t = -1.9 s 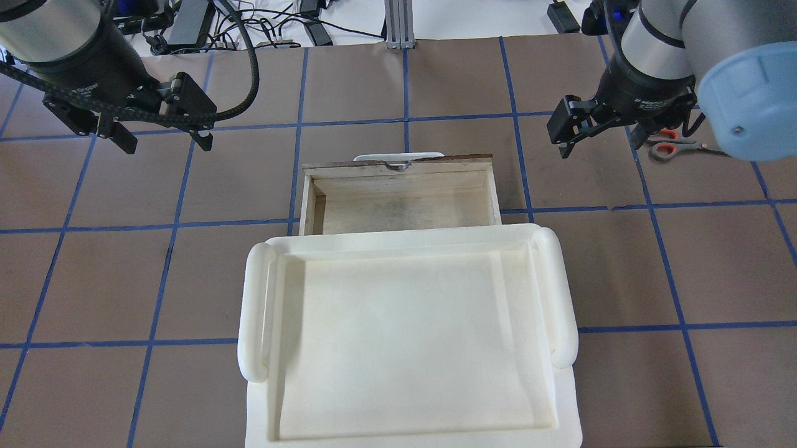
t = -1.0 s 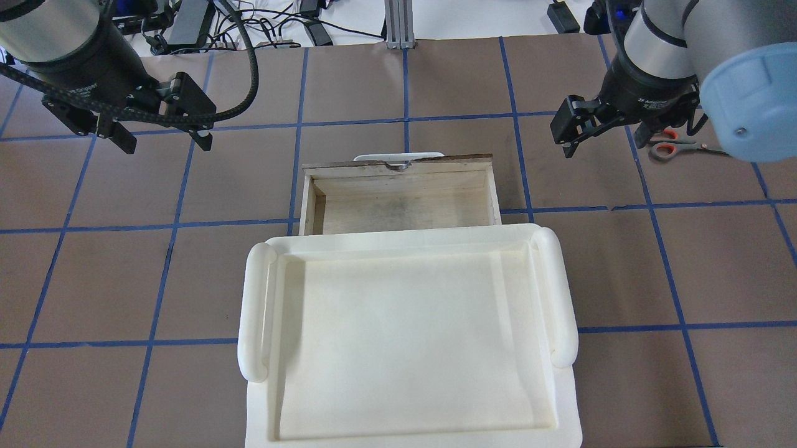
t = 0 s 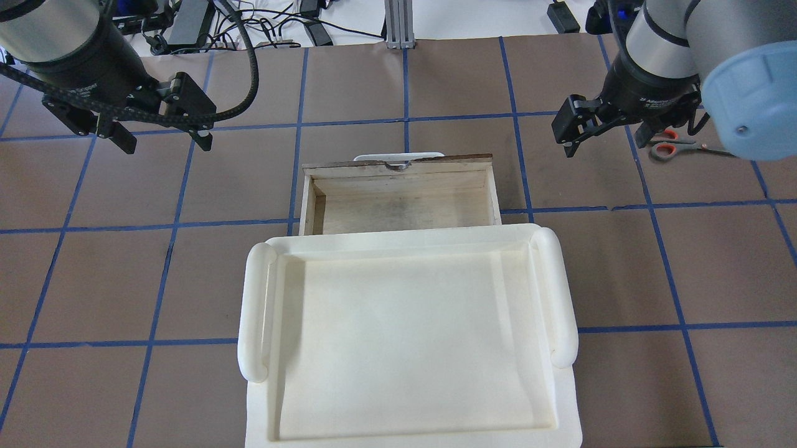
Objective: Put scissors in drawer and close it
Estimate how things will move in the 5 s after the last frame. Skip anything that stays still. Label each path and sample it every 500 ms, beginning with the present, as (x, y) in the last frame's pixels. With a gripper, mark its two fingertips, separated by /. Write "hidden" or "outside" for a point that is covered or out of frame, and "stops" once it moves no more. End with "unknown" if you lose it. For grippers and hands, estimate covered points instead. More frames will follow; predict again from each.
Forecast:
orange-handled scissors: (685, 146) (685, 146) (685, 146) (685, 146) (685, 146) (685, 146) (685, 146) (685, 146) (684, 141) (687, 128) (668, 112)
right gripper: (569, 156)/(640, 147) (590, 158)/(652, 140) (656, 160)/(683, 134) (674, 165)/(690, 135) (692, 170)/(696, 135) (703, 171)/(700, 134) (698, 163)/(695, 128) (693, 156)/(690, 123) (692, 148)/(690, 130) (692, 136)/(691, 124) (675, 119)/(676, 108)

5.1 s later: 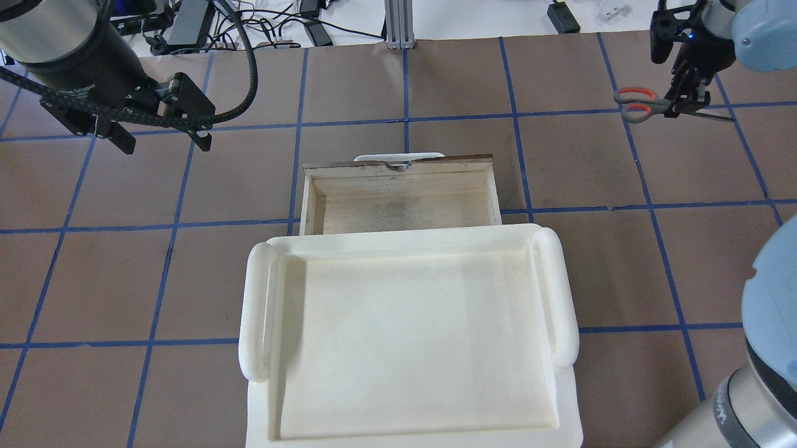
orange-handled scissors: (664, 108) (566, 120) (471, 156) (437, 182) (403, 207) (385, 219) stops
left gripper: (130, 153)/(205, 149) (130, 156)/(206, 153) (131, 163)/(207, 161) (131, 163)/(207, 161) (131, 163)/(207, 161) (131, 163)/(207, 161) (133, 157)/(208, 154) (136, 144)/(211, 140) (200, 112)/(269, 112) (287, 111)/(348, 109) (334, 121)/(389, 117)
right gripper: (671, 116)/(673, 105) (572, 127)/(574, 116) (476, 164)/(477, 151) (441, 190)/(443, 178) (407, 217)/(408, 205) (388, 229)/(391, 218) (405, 203)/(431, 185) (459, 153)/(514, 119) (506, 135)/(582, 116) (580, 124)/(664, 115) (610, 118)/(696, 112)

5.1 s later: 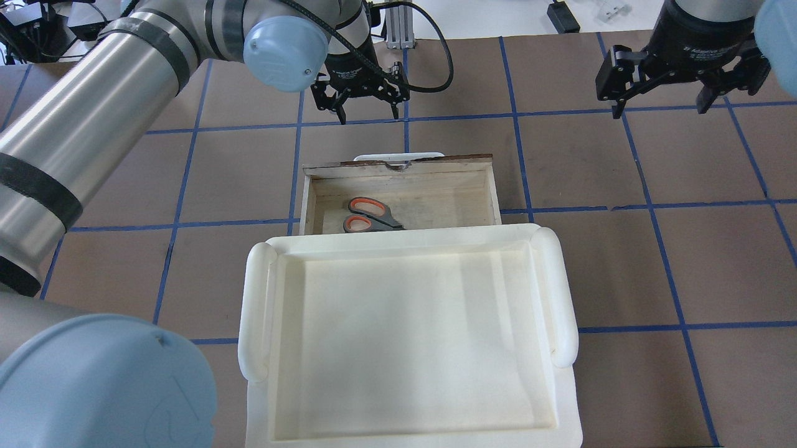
left gripper: (342, 123)/(396, 118) (355, 132)/(405, 127) (363, 142)/(411, 137) (363, 152)/(411, 147) (361, 156)/(410, 151) (358, 157)/(409, 153) (356, 158)/(408, 154) (356, 153)/(407, 147) (357, 150)/(408, 145) (357, 155)/(408, 150) (357, 162)/(408, 157)
right gripper: (615, 117)/(701, 112) (595, 133)/(677, 132) (565, 141)/(644, 147) (561, 147)/(638, 152) (562, 148)/(639, 153) (563, 147)/(640, 152) (564, 147)/(641, 152) (564, 148)/(641, 153) (566, 150)/(642, 155) (567, 154)/(643, 159) (567, 160)/(643, 164)

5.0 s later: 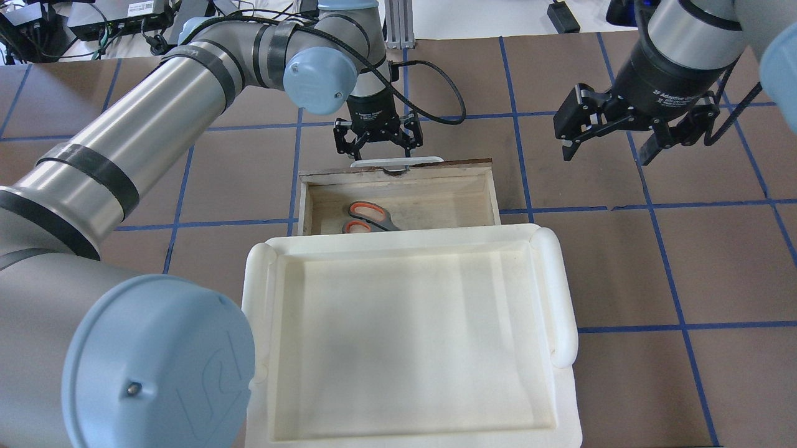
orange-handled scissors: (384, 228) (384, 232) (384, 237) (384, 242) (382, 248) (381, 250) hidden hidden hidden hidden hidden
wooden drawer with white handle: (398, 208) (398, 213) (398, 218) (398, 224) (398, 229) (397, 232) (397, 239) (396, 243) stops
left gripper: (357, 162)/(408, 157) (357, 165)/(408, 161) (356, 170)/(408, 167) (353, 175)/(406, 172) (349, 183)/(403, 180) (344, 194)/(400, 191) (341, 201)/(397, 199) (339, 207)/(396, 206) (337, 212)/(395, 210) (338, 211)/(395, 209) (342, 205)/(398, 203)

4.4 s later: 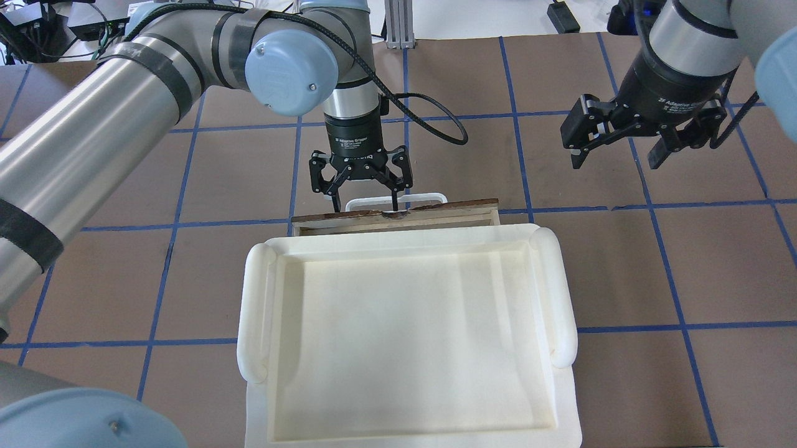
wooden drawer with white handle: (397, 249) (397, 249) (397, 249) (398, 251) (400, 261) (401, 271) (401, 284) hidden hidden hidden hidden
left gripper: (337, 212)/(395, 210) (342, 206)/(397, 204) (346, 200)/(400, 198) (348, 198)/(402, 195) (344, 207)/(400, 204) (342, 217)/(398, 214) (338, 228)/(395, 227) (335, 234)/(394, 232) (331, 239)/(390, 236) (327, 231)/(387, 228) (305, 186)/(367, 187)

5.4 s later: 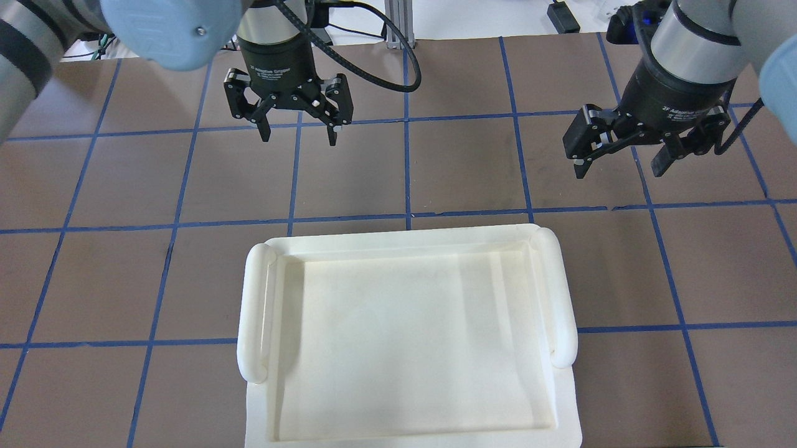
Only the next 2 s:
left gripper: (265, 141)/(333, 144) (202, 134)/(275, 135) (143, 127)/(222, 127) (145, 131)/(224, 130) (147, 134)/(226, 133)

